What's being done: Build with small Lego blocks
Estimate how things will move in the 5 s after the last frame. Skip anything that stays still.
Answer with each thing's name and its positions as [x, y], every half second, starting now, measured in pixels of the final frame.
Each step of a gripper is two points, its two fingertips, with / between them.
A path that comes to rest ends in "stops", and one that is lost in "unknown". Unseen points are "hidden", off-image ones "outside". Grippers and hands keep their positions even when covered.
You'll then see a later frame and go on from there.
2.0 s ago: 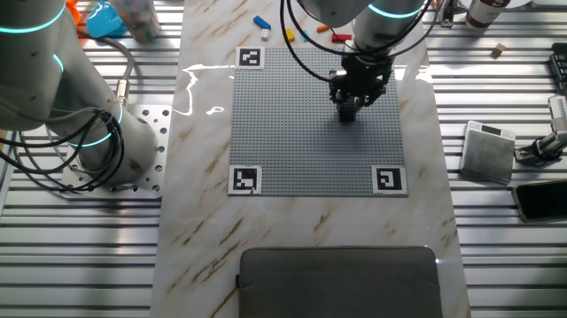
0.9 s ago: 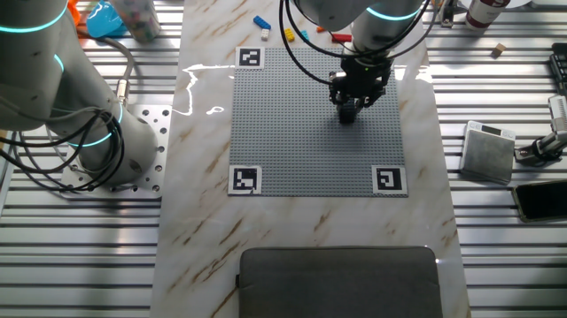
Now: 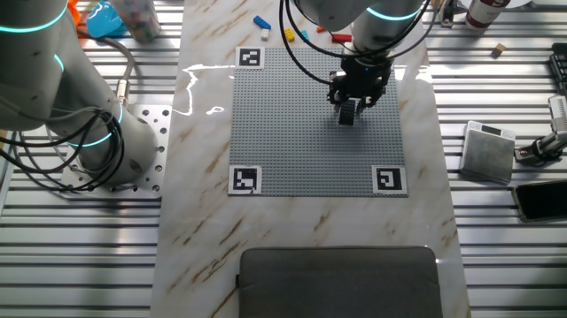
gripper: [339, 109]/[355, 111] [339, 109]/[355, 111] [339, 109]/[355, 111] [340, 107]/[356, 108] [343, 95]/[351, 96] [343, 92]/[352, 93] [345, 88]/[351, 89] [346, 81]/[346, 81] stops

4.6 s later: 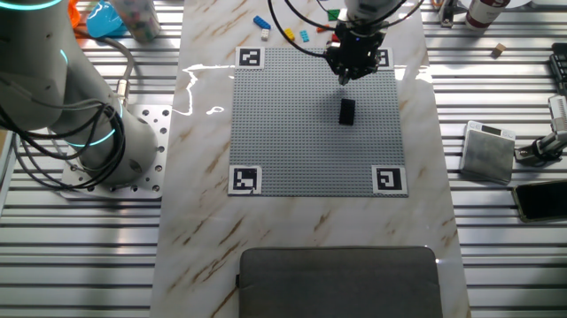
gripper: [343, 82]/[343, 82] [343, 81]/[343, 81] [344, 76]/[344, 76] [344, 80]/[344, 80] [342, 91]/[342, 91] [343, 94]/[343, 94] [343, 94]/[343, 94] [342, 93]/[342, 93] [342, 93]/[342, 93] [344, 95]/[344, 95] [346, 103]/[346, 103]

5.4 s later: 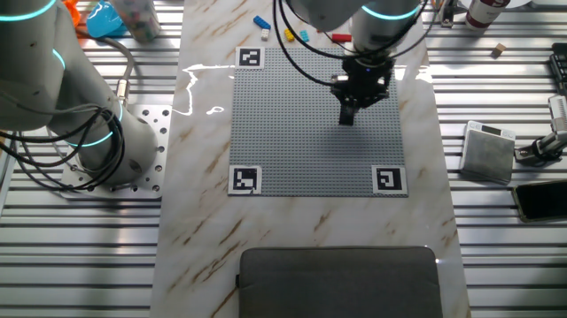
gripper: [352, 111]/[352, 111] [357, 111]/[357, 111] [357, 106]/[357, 106] [357, 103]/[357, 103] [355, 103]/[355, 103] [355, 102]/[355, 102] [355, 100]/[355, 100] [351, 100]/[351, 100] [349, 99]/[349, 99] [349, 101]/[349, 101] [351, 112]/[351, 112]

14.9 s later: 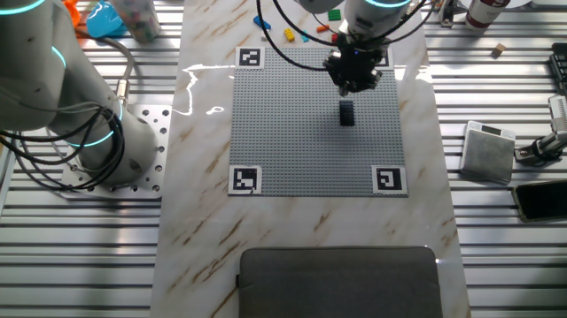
gripper: [343, 93]/[343, 93] [320, 70]/[320, 70] [300, 54]/[300, 54] [297, 47]/[297, 47] [296, 43]/[296, 43] [294, 40]/[297, 43] [292, 33]/[298, 45] [288, 20]/[303, 50] stops

